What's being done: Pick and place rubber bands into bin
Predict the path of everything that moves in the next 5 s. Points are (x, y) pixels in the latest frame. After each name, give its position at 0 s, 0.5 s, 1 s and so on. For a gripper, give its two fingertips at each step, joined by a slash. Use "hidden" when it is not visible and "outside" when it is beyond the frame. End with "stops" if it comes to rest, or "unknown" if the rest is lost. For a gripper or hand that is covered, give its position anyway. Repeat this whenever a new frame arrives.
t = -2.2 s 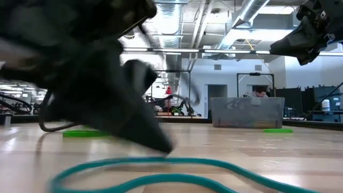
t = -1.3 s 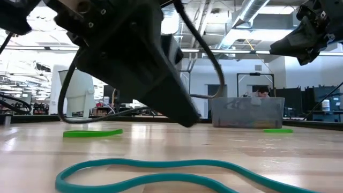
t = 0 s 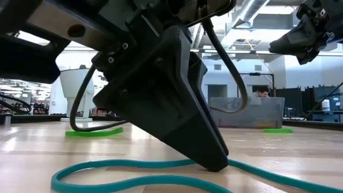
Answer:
teal rubber band: (193, 180) (209, 126) (225, 71) (230, 72) (233, 85) (236, 99) (236, 100) (236, 100) (236, 101) (236, 103) (236, 106)
robot's left gripper: (223, 158)/(221, 168) (222, 163)/(221, 166) (236, 60)/(236, 60) (241, 53)/(241, 53) (238, 67)/(238, 67) (243, 87)/(243, 87) (236, 90)/(236, 90) (237, 89)/(237, 89) (244, 92)/(244, 92) (244, 99)/(244, 99) (245, 103)/(246, 102)
robot's right gripper: (271, 46)/(270, 50) (271, 46)/(270, 50) (271, 46)/(270, 50) (268, 34)/(267, 38) (266, 21)/(265, 24) (265, 19)/(265, 22) (263, 22)/(263, 24) stops

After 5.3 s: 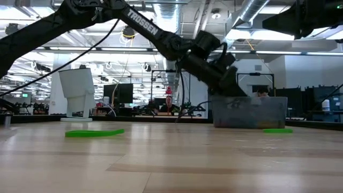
robot's left gripper: (246, 97)/(248, 97) (203, 25)/(204, 24) (137, 5)/(137, 4) (111, 37)/(112, 35) (108, 36)/(109, 34) (108, 39)/(108, 37) (108, 39)/(108, 37) (108, 38)/(108, 37) stops
robot's right gripper: (263, 24)/(263, 26) (266, 23)/(267, 26) (281, 7)/(278, 12) (281, 53)/(280, 57) (273, 77)/(273, 82) outside outside outside outside outside (280, 98)/(280, 98)

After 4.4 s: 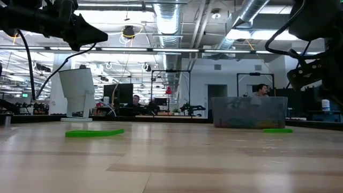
teal rubber band: hidden (303, 110) (260, 75) (251, 84) (250, 99) (249, 101) (248, 106) stops
robot's right gripper: outside (293, 110)/(293, 110) (247, 56)/(247, 56) (249, 77)/(249, 77) (249, 91)/(249, 91) (244, 92)/(245, 91) (246, 113)/(247, 111) (234, 73)/(235, 73) (269, 72)/(268, 73) (281, 117)/(280, 117) (275, 128)/(274, 127)

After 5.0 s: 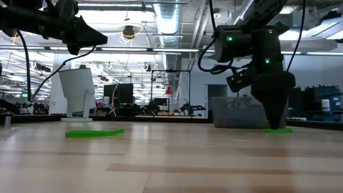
green rubber band: (278, 131) (278, 131) (278, 131) (278, 131) (278, 131) (278, 131) (278, 131) (257, 113) (255, 52) (262, 85) (266, 98)
robot's right gripper: (275, 128)/(274, 127) (276, 127)/(275, 127) (276, 127)/(275, 126) (271, 112)/(271, 111) (273, 114)/(276, 112) (269, 131)/(271, 128) (267, 132)/(267, 131) (252, 107)/(252, 107) (247, 45)/(247, 45) (256, 74)/(256, 74) (260, 92)/(260, 92)

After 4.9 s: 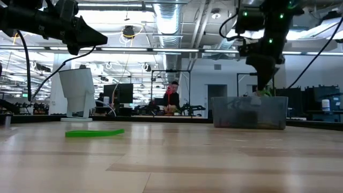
green rubber band: (266, 95) (267, 109) (266, 115) stops
green rubber band: (94, 133) (94, 133) (94, 133) (94, 133) (94, 133) (94, 133) (94, 133) (94, 133) (94, 133) (96, 133) (115, 127)
robot's left gripper: (108, 41)/(108, 40) (108, 41)/(108, 40) (108, 40)/(108, 38) (103, 30)/(101, 26) (117, 37)/(115, 33) (129, 75)/(125, 72) (114, 122)/(110, 122) (116, 125)/(112, 124) (119, 126)/(116, 126) (120, 137)/(117, 138) (132, 135)/(132, 135)
robot's right gripper: (261, 88)/(261, 88) (262, 101)/(262, 101) (258, 103)/(260, 102) (232, 73)/(234, 73) (225, 33)/(225, 35) (229, 29)/(229, 32) (237, 30)/(236, 33) (239, 22)/(239, 25) (259, 42)/(258, 44) (273, 49)/(272, 53) (279, 58)/(277, 61)

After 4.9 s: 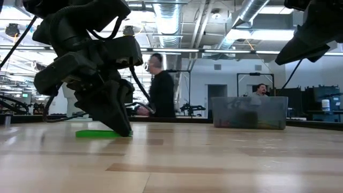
green rubber band: (104, 133) (161, 99) (218, 65) (237, 88) (237, 110) (237, 113) stops
robot's left gripper: (130, 136)/(128, 137) (191, 74)/(191, 74) (229, 32)/(229, 32) (249, 77)/(249, 77) (244, 86)/(247, 85) (240, 69)/(245, 69) (172, 22)/(173, 21) (100, 5)/(99, 1) (84, 1)/outside (90, 20)/(87, 16) (91, 34)/(87, 31)
robot's right gripper: (279, 58)/(278, 61) (276, 56)/(274, 59) (270, 55)/(269, 58) (278, 53)/(277, 56) (283, 46)/(282, 50) (283, 50)/(282, 53) outside/(284, 2) outside/(290, 2) outside/(289, 0) (283, 20)/(279, 23) (276, 41)/(273, 44)

